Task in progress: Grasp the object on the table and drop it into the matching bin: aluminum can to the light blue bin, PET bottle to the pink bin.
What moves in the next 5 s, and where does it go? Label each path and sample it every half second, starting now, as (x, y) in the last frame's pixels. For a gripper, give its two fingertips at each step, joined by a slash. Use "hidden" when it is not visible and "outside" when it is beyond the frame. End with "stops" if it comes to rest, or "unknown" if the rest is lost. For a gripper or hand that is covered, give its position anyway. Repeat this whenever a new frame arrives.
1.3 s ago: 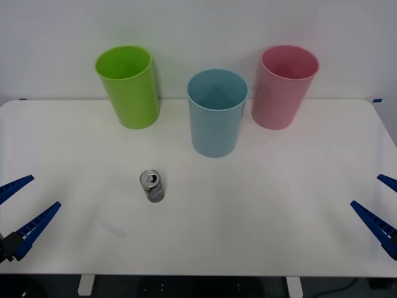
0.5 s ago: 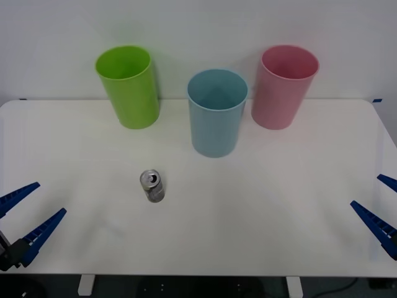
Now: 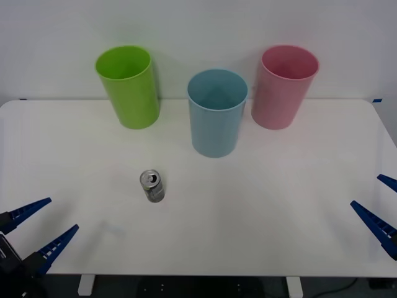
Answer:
aluminum can: (152, 186) (152, 186) (152, 186) (152, 186) (152, 186) (152, 186) (152, 186) (152, 186) (153, 186) (150, 184) (138, 174)
robot's left gripper: (75, 224)/(50, 200) (96, 220)/(69, 197) (115, 213)/(89, 191) (134, 204)/(110, 184) (151, 199)/(127, 178) (160, 197)/(136, 176) (167, 192)/(144, 171) (171, 191)/(148, 171) (163, 183)/(157, 177) (158, 179)/(156, 177) (146, 167)/(144, 166)

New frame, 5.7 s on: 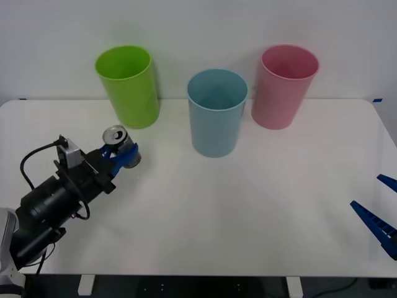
aluminum can: (122, 147) (114, 113) (124, 81) (159, 64) (186, 56) (201, 52) (207, 54) (212, 55) (216, 56) (217, 106) hidden
robot's left gripper: (131, 136)/(129, 134) (124, 101)/(122, 100) (139, 70)/(136, 68) (167, 55)/(165, 54) (197, 50)/(194, 49) (212, 45)/(209, 43) (211, 43)/(208, 41) (220, 49)/(218, 47) (227, 53)/(216, 46) (238, 60)/(206, 39) (237, 55)/(204, 36)

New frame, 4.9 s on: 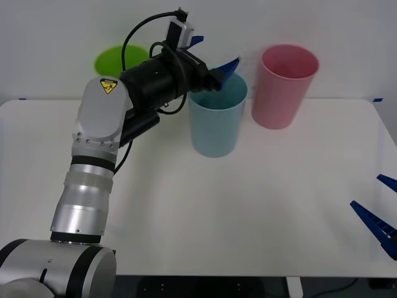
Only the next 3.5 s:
robot's left gripper: (236, 55)/(203, 36) (227, 57)/(196, 41) (194, 69)/(169, 53) (147, 88)/(124, 69) (101, 113)/(75, 91) (65, 138)/(37, 116) (33, 159)/(3, 139) (18, 172)/outside

